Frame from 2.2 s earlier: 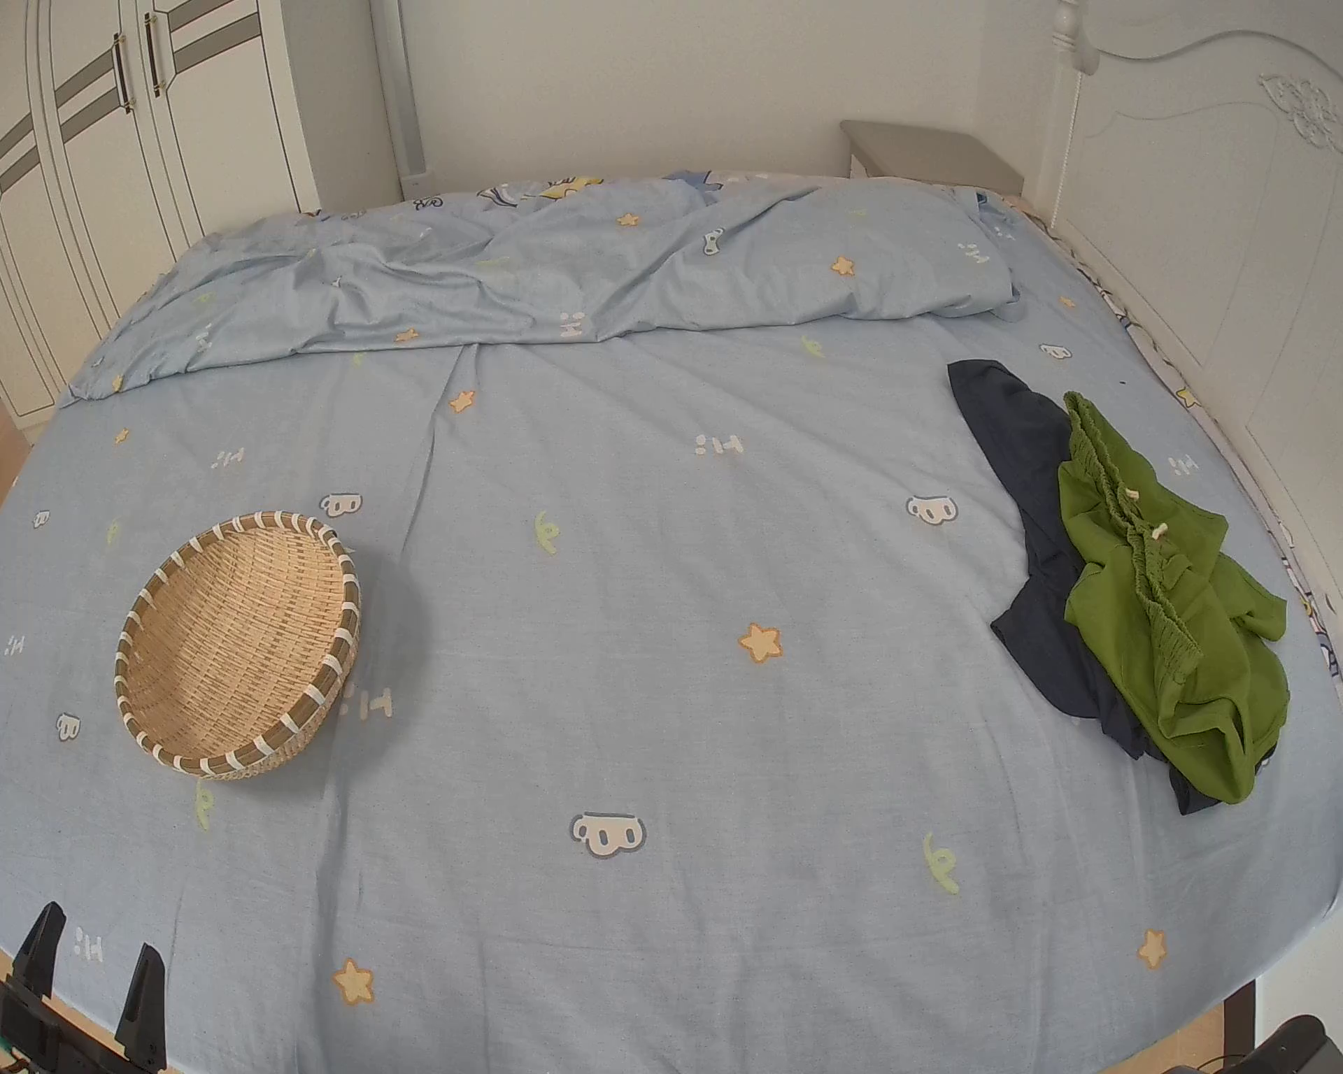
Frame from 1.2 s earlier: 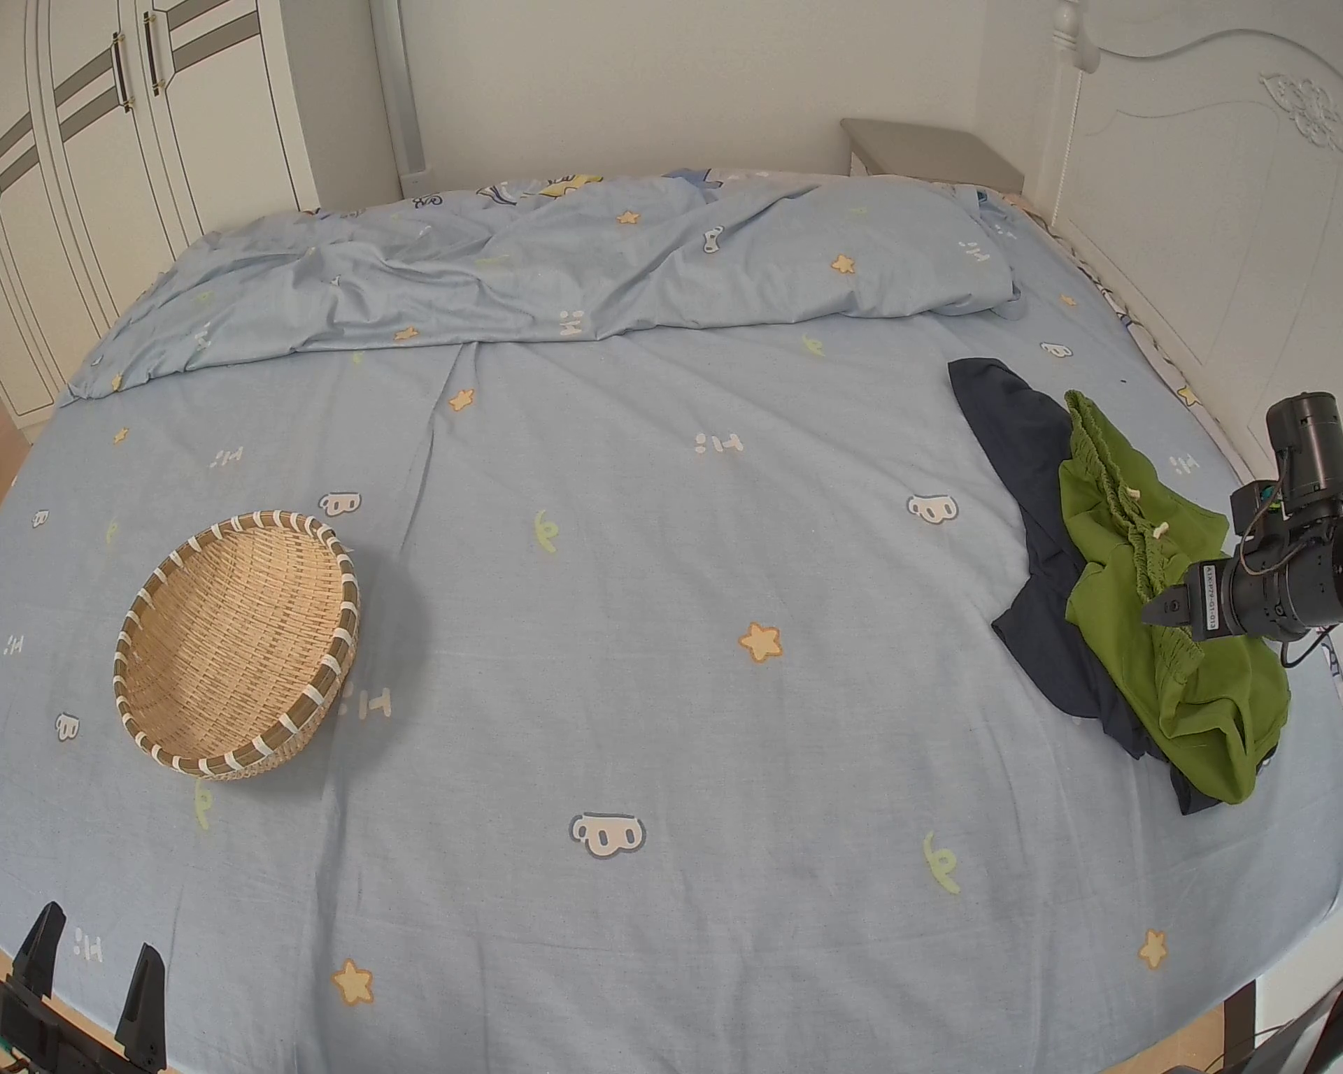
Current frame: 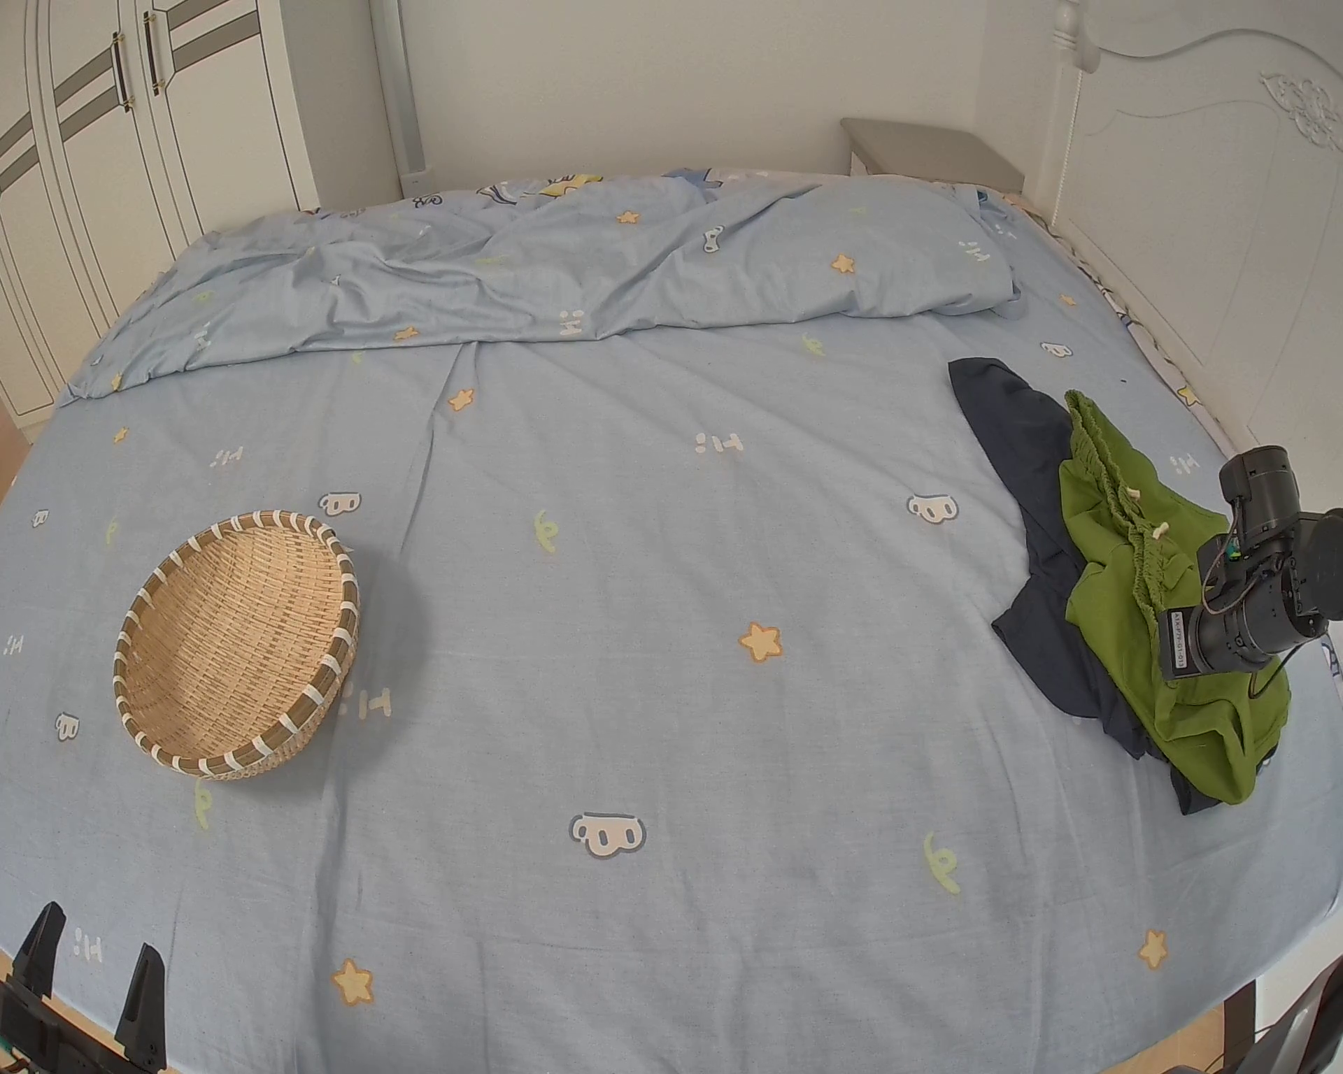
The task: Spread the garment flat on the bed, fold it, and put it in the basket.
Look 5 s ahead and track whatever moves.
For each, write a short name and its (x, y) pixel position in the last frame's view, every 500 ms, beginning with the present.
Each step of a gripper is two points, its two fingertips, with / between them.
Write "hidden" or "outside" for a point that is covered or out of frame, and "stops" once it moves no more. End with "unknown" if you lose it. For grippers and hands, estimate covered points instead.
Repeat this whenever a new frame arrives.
green shorts: (1169, 604) (1166, 597) (1116, 586) (986, 611) (792, 722) (751, 793) stops
robot's left gripper: (53, 898)/(144, 943) (53, 898)/(144, 943) (53, 898)/(144, 943) (53, 898)/(144, 943) (53, 898)/(144, 943) (53, 898)/(144, 943) (54, 898)/(145, 944) (53, 895)/(149, 947) outside/(47, 881) (270, 896)/(326, 940) (364, 936)/(441, 970)
robot's right gripper: (1157, 661)/(1167, 659) (1151, 617)/(1160, 617) (1071, 535)/(1080, 537) (782, 489)/(798, 493) (449, 613)/(474, 614) (386, 730)/(548, 715) (806, 617)/(911, 649) (1017, 682)/(1078, 713) (1068, 714)/(1119, 732) (1053, 789)/(1111, 775) (1037, 825)/(1101, 801)

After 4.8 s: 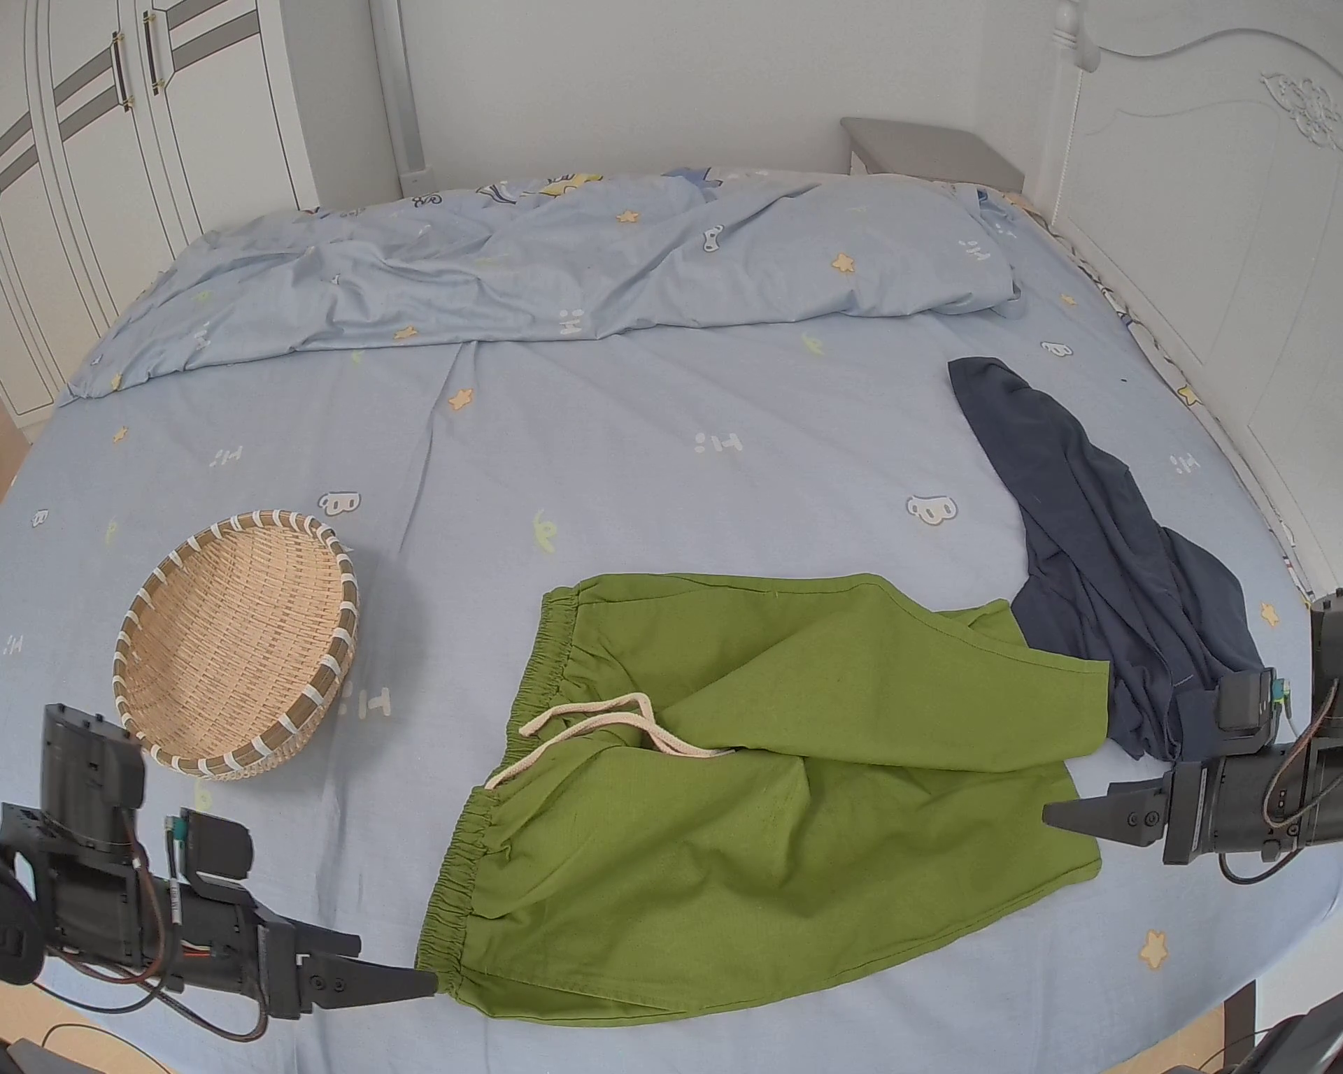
green shorts: (751, 793) (751, 793) (751, 793) (741, 796) (730, 800) (725, 802) (724, 803) (722, 805) (718, 810) (709, 837) (705, 860)
robot's left gripper: (355, 934)/(425, 972) (385, 946)/(463, 970) (428, 953)/(493, 962) (439, 949)/(447, 949) (390, 944)/(395, 943) (382, 956)/(386, 955) (378, 957)/(383, 956) (378, 956)/(383, 955) (367, 960)/(371, 957) (352, 976)/(357, 974) (346, 1006)/(352, 1006)
robot's right gripper: (1040, 815)/(1103, 794) (1034, 832)/(1099, 807) (1033, 835)/(1098, 810) (1044, 883)/(1108, 859) (1049, 920)/(1102, 908) (1027, 912)/(1076, 902) (1005, 887)/(1051, 883) (1014, 887)/(1035, 887) (1036, 895)/(1039, 895) (1042, 971)/(1045, 971) (1047, 996)/(1051, 995)

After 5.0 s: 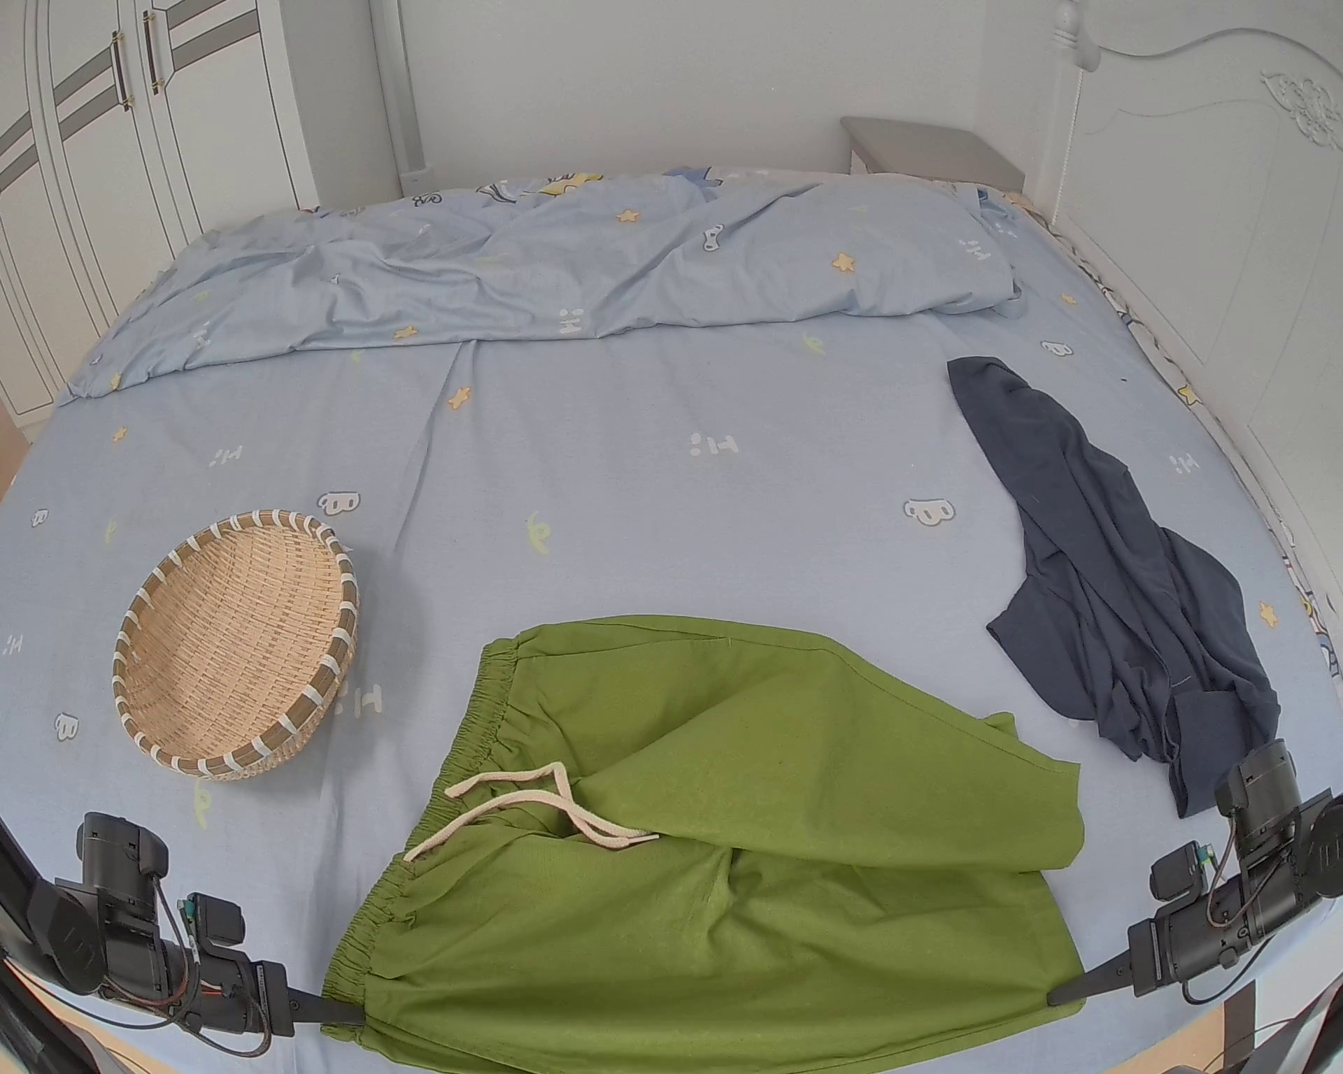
robot's left gripper: (346, 1006)/(352, 1006) (347, 1016)/(354, 1016) (319, 1003)/(377, 1005) (297, 909)/(354, 919) (343, 683)/(400, 676) (440, 581)/(499, 550) (470, 639)/(534, 612) (490, 660)/(546, 639) (507, 646)/(515, 643) (497, 636)/(504, 633) (495, 633)/(503, 630)
robot's right gripper: (1047, 996)/(1051, 995) (1046, 1007)/(1049, 1006) (1022, 1008)/(1070, 994) (1049, 954)/(1095, 931) (1074, 782)/(1118, 758) (1048, 691)/(1095, 672) (1040, 693)/(1087, 674) (1039, 695)/(1086, 677) (1042, 727)/(1089, 709) (1042, 767)/(1091, 759) (1013, 796)/(1063, 790)

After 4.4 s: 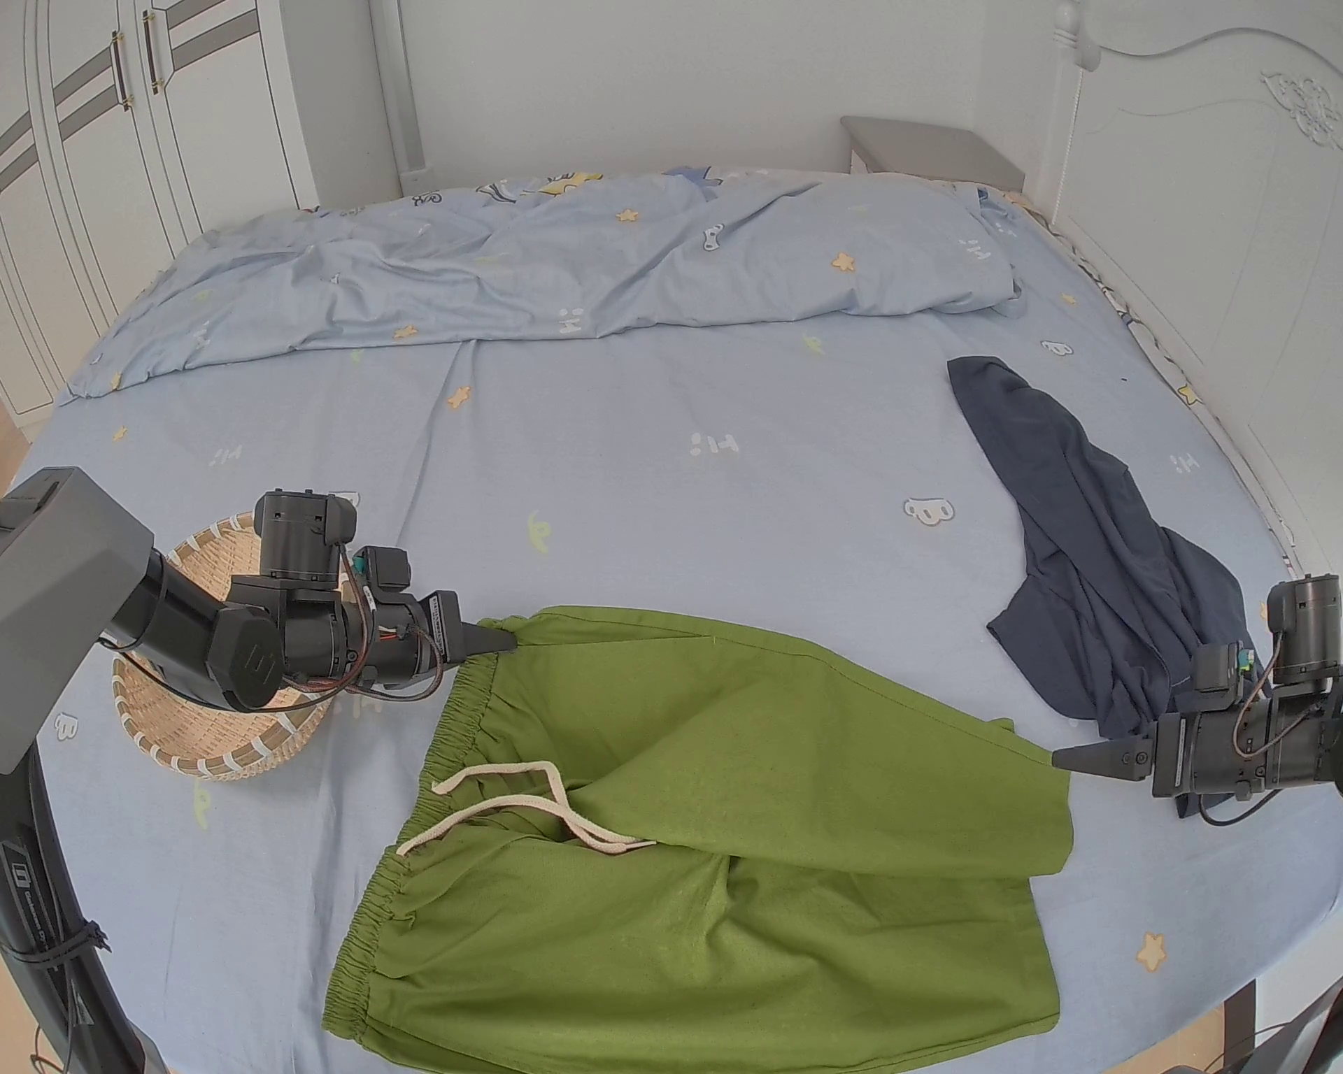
green shorts: (699, 856) (698, 854) (697, 853) (697, 852) (697, 845) (702, 823) (701, 793) (699, 768) (699, 759) (697, 751) (695, 772)
woven basket: (237, 644) (237, 644) (237, 644) (237, 644) (234, 646) (223, 643) (214, 639) (208, 636) (201, 633) stops
robot's left gripper: (498, 637)/(505, 634) (495, 633)/(503, 630) (495, 632)/(503, 629) (494, 631)/(502, 628) (477, 626)/(484, 623) (454, 608)/(462, 605) (422, 573)/(430, 569) (413, 537)/(421, 534) (402, 526)/(410, 522) (401, 523)/(409, 519) (383, 533)/(436, 511)
robot's right gripper: (1049, 760)/(1098, 751) (1017, 793)/(1067, 786) (1003, 781)/(1052, 776) (1019, 779)/(1028, 778) (1031, 759)/(1034, 758) (1014, 647)/(1017, 647) (980, 514)/(983, 515) (946, 466)/(950, 467) (933, 451)/(937, 452) (929, 430)/(933, 431) (903, 435)/(951, 444)

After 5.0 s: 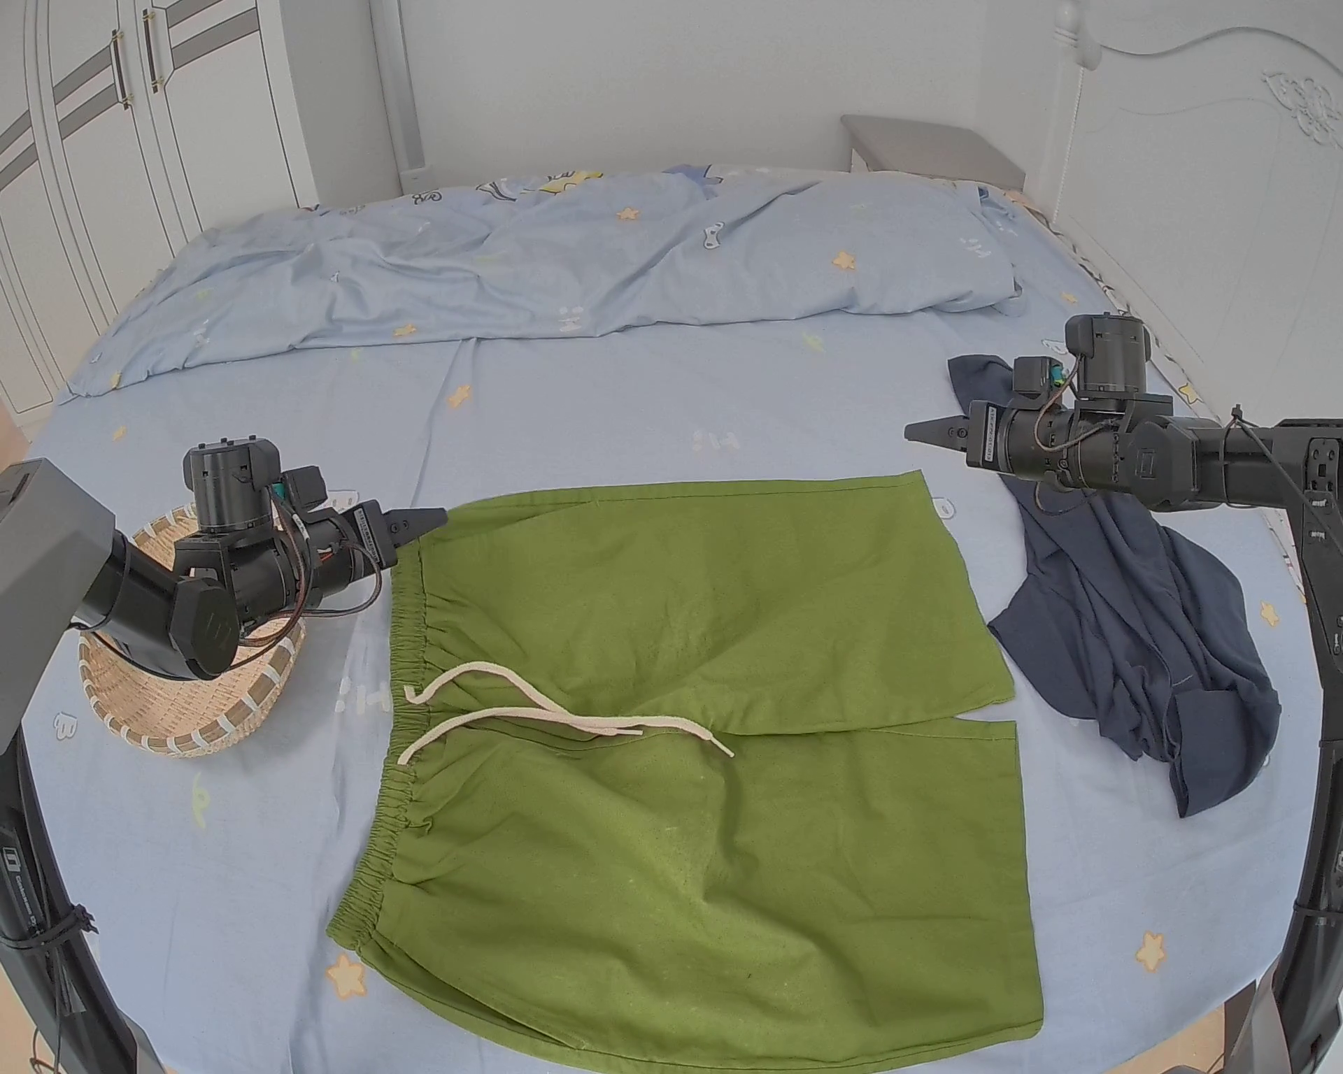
robot's left gripper: (383, 533)/(436, 511) (360, 503)/(427, 474) (336, 570)/(407, 531) (334, 879)/(386, 842) (352, 980)/(401, 945) (343, 943)/(391, 902) (358, 911)/(391, 883) (368, 922)/(373, 918) (362, 939)/(368, 936) stops
robot's right gripper: (903, 435)/(951, 444) (902, 428)/(965, 442) (959, 520)/(1022, 544) (1041, 746)/(1099, 749) (1061, 798)/(1113, 783) (1064, 796)/(1116, 780) (1067, 790)/(1119, 775) (1062, 840)/(1115, 821) (1035, 1022)/(1078, 990) (1004, 1038)/(1054, 1008) (983, 1035)/(1035, 1010)

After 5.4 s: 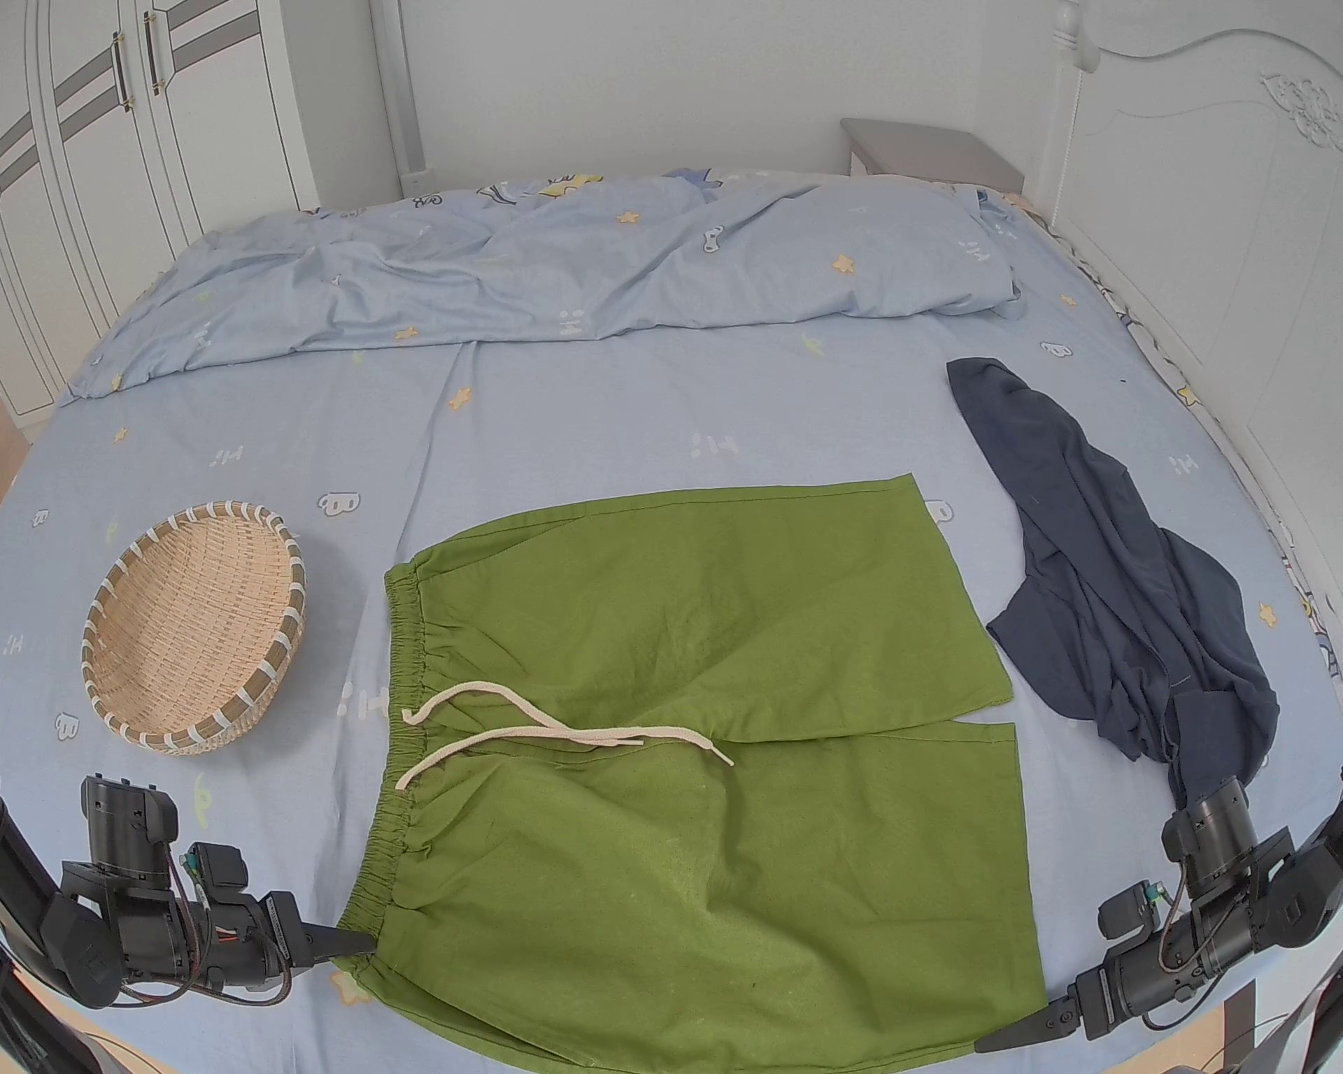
green shorts: (697, 780) (697, 780) (697, 775) (697, 728) (697, 654) (697, 619) (699, 609) (701, 600) (700, 607) (695, 612) (688, 614)
robot's left gripper: (360, 938)/(366, 934) (359, 937)/(365, 934) (357, 933)/(364, 930) (344, 867)/(350, 862) (332, 634)/(338, 626) (366, 553)/(372, 545) (381, 518)/(387, 510) (377, 546)/(384, 539) (386, 547)/(393, 540) (388, 556)/(397, 548) (381, 576)/(444, 512)
robot's right gripper: (972, 1047)/(1024, 1019) (1002, 1020)/(1007, 1018) (1015, 1002)/(1019, 1000) (1045, 830)/(1049, 830) (1046, 614)/(1049, 615) (1008, 480)/(1012, 482) (979, 446)/(984, 448) (974, 441)/(978, 444) (966, 463)/(970, 465) (952, 484)/(956, 486) (909, 488)/(969, 517)

